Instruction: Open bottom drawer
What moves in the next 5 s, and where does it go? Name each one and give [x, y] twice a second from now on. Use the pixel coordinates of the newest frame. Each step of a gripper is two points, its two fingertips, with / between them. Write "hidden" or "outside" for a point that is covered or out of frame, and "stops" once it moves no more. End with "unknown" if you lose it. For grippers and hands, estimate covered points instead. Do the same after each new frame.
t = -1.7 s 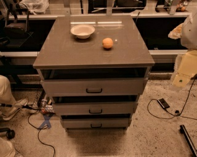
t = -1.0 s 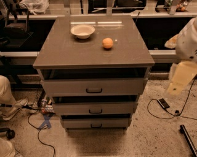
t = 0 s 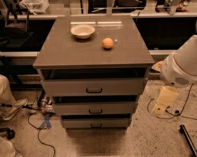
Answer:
robot gripper with yellow fingers: [152, 67]/[155, 114] [138, 86]/[143, 131] [128, 97]/[133, 139] [121, 104]/[124, 144] [116, 110]/[119, 148] [112, 116]/[114, 151] [108, 122]/[110, 155] [113, 120]/[112, 149] [117, 118]/[114, 145] [118, 117]/[115, 142] [116, 117]/[114, 143]

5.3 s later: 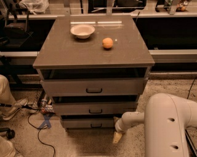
gray drawer with black handle: [96, 122] [96, 122] [96, 122] [96, 122] [96, 122] [96, 124] [96, 126] stops
robot gripper with yellow fingers: [115, 117]/[115, 143] [111, 117]/[112, 142] [107, 117]/[110, 141] [105, 116]/[107, 140] [104, 116]/[105, 136] [104, 118]/[104, 132] [104, 124]/[104, 132] [104, 123]/[104, 132] [104, 123]/[104, 132] [104, 123]/[104, 133] [105, 120]/[105, 138]

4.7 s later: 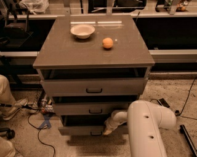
gray drawer with black handle: [96, 126] [96, 126] [96, 126] [96, 127] [96, 129] [96, 131] stops
robot gripper with yellow fingers: [105, 123]/[104, 134] [105, 119]/[106, 140] [107, 120]/[108, 141] [110, 124]/[110, 140] [112, 129]/[112, 142] [113, 133]/[112, 144] [113, 133]/[113, 144] [114, 135]/[113, 145] [114, 135]/[113, 146] [114, 135]/[113, 146] [116, 133]/[114, 150]

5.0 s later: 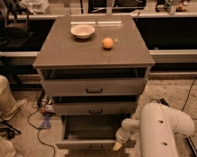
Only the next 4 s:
gray drawer with black handle: [96, 132] [96, 132] [96, 133] [96, 135] [96, 137] stops
robot gripper with yellow fingers: [116, 133]/[114, 150] [116, 132]/[116, 155] [117, 135]/[117, 156] [117, 140]/[117, 154] [118, 145]/[118, 155] [119, 147]/[119, 156] [119, 147]/[119, 156] [120, 145]/[120, 156] [125, 140]/[126, 156]

